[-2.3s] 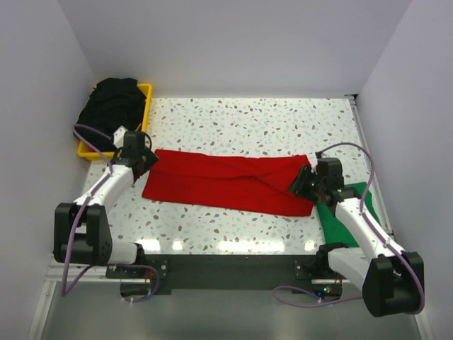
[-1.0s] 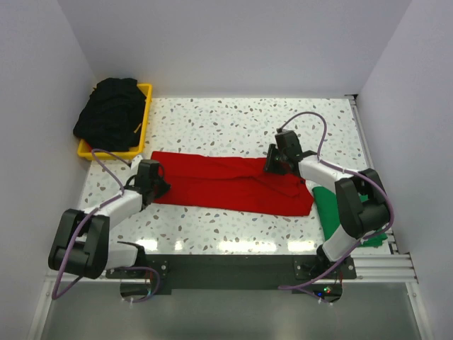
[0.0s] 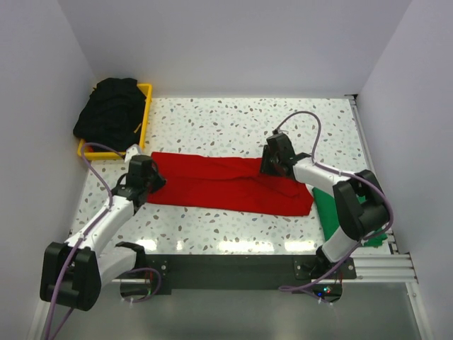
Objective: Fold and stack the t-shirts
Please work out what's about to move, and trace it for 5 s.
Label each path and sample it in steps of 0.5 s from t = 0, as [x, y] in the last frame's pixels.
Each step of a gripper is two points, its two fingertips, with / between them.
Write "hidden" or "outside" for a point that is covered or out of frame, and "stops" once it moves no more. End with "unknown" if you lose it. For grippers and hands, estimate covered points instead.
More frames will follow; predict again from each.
red t-shirt: [231, 183] [231, 183] [231, 183] [230, 183] [230, 183] [230, 183] [229, 184] [228, 183] [225, 180] [221, 177] [219, 174]
robot's left gripper: [161, 180]/[163, 178] [162, 179]/[164, 178] [162, 180]/[165, 178] [163, 181]/[166, 179] [164, 181]/[166, 179] [170, 181]/[172, 180] [177, 182]/[179, 181] [196, 179]/[198, 179] [198, 191]/[199, 191] [218, 189]/[220, 189] [203, 191]/[205, 190]
robot's right gripper: [261, 169]/[270, 170] [264, 170]/[265, 170] [259, 180]/[260, 180] [252, 189]/[254, 189] [252, 183]/[256, 183] [255, 188]/[259, 188] [256, 193]/[261, 193] [279, 188]/[285, 190] [277, 176]/[283, 178] [258, 134]/[263, 134] [258, 132]/[264, 132]

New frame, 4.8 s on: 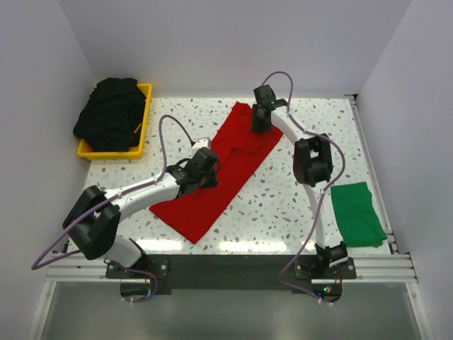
red t-shirt: [219, 174] [219, 174] [225, 172] [232, 170] [234, 170] [237, 170] stops
robot's left gripper: [213, 180]/[216, 180] [199, 209]/[199, 209] [227, 212]/[227, 212] [240, 204]/[241, 204] [215, 212]/[215, 212] [225, 215]/[225, 215] [225, 216]/[226, 217] [199, 187]/[206, 186] [196, 207]/[202, 207] [197, 216]/[203, 215] [200, 225]/[206, 224]
robot's right gripper: [255, 130]/[261, 130] [258, 131]/[264, 132] [252, 137]/[258, 138] [248, 124]/[254, 124] [248, 123]/[255, 123] [249, 122]/[256, 122] [252, 115]/[260, 116] [264, 129]/[272, 131] [245, 193]/[254, 194] [256, 221]/[264, 223] [253, 235]/[261, 237]

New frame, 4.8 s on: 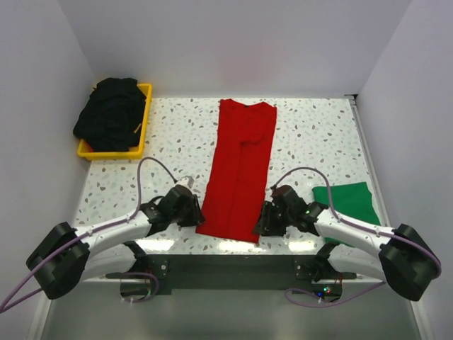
red t-shirt: [239, 171] [239, 172] [240, 174] [241, 178] [241, 173] [242, 157] [242, 151] [243, 148] [243, 148] [243, 149] [243, 152]
robot's left gripper: [199, 221]/[204, 220] [199, 228]/[204, 227] [203, 232]/[205, 232] [207, 236]/[207, 236] [210, 233]/[210, 233] [220, 181]/[220, 181] [220, 156]/[220, 156] [222, 144]/[222, 144] [211, 140]/[217, 138] [226, 148]/[226, 148] [222, 176]/[222, 176]
robot's right gripper: [253, 232]/[261, 234] [251, 236]/[258, 238] [254, 239]/[259, 241] [262, 245]/[263, 245] [258, 232]/[258, 232] [255, 177]/[255, 177] [261, 159]/[261, 159] [264, 151]/[264, 151] [261, 144]/[269, 148] [250, 147]/[259, 150] [254, 179]/[264, 182]

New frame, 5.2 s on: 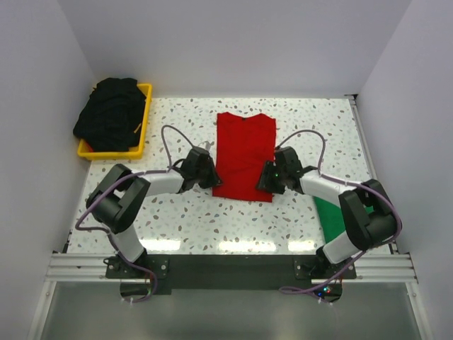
red t-shirt: [244, 157] [242, 175] [241, 177] [241, 177] [241, 177] [241, 177] [241, 177] [241, 179] stops
robot's left gripper: [222, 183]/[222, 183] [221, 204]/[221, 204] [223, 193]/[223, 193] [229, 174]/[229, 174] [218, 172]/[218, 172] [214, 172]/[214, 172] [214, 184]/[214, 184] [212, 218]/[212, 218] [212, 219]/[212, 219] [209, 221]/[213, 221] [212, 226]/[217, 226]
robot's right gripper: [256, 187]/[265, 190] [258, 206]/[268, 208] [259, 193]/[269, 194] [249, 168]/[258, 169] [261, 168]/[269, 170] [262, 168]/[270, 169] [257, 173]/[265, 174] [262, 211]/[270, 212] [266, 220]/[274, 222] [271, 221]/[280, 223] [269, 226]/[277, 229]

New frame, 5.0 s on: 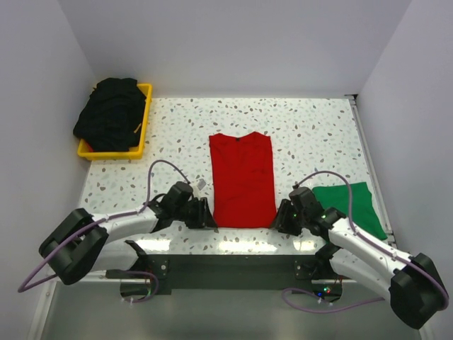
red t-shirt: [243, 181] [243, 181] [242, 183] [237, 192] [238, 187] [239, 176] [238, 163] [235, 149] [232, 149] [234, 151] [235, 165]
robot's left gripper: [211, 226]/[217, 226] [215, 225]/[218, 224] [216, 226]/[216, 226] [204, 235]/[204, 235] [210, 220]/[210, 220] [213, 186]/[213, 186] [216, 151]/[216, 151] [207, 132]/[207, 132] [189, 130]/[194, 126] [219, 139]/[220, 138] [225, 165]/[225, 165]
robot's right gripper: [270, 227]/[277, 230] [269, 225]/[275, 228] [270, 227]/[270, 227] [264, 240]/[264, 240] [264, 223]/[264, 223] [264, 190]/[264, 190] [261, 145]/[261, 145] [254, 125]/[254, 125] [251, 119]/[260, 125] [243, 139]/[253, 143] [246, 166]/[255, 169]

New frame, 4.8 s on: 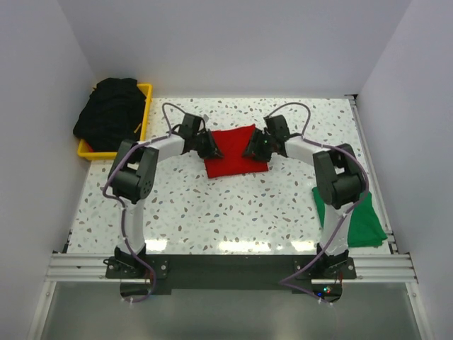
red t-shirt: [234, 152] [237, 182] [234, 189] [235, 190] [236, 191] [236, 191] [238, 190] [244, 189] [266, 174] [294, 153] [313, 156]
robot's left gripper: [223, 156]/[223, 156] [223, 188]/[223, 188] [222, 185]/[222, 185] [240, 206]/[241, 206] [242, 209]/[243, 209] [241, 209]/[242, 209] [243, 206]/[243, 206] [236, 194]/[237, 194] stops
robot's right gripper: [243, 155]/[252, 159] [247, 187]/[256, 190] [255, 179]/[268, 182] [254, 188]/[270, 191] [256, 185]/[271, 188] [253, 183]/[266, 185] [257, 183]/[257, 183] [267, 185]/[267, 185] [288, 168]/[288, 168] [320, 158]/[320, 158] [336, 179]/[336, 179]

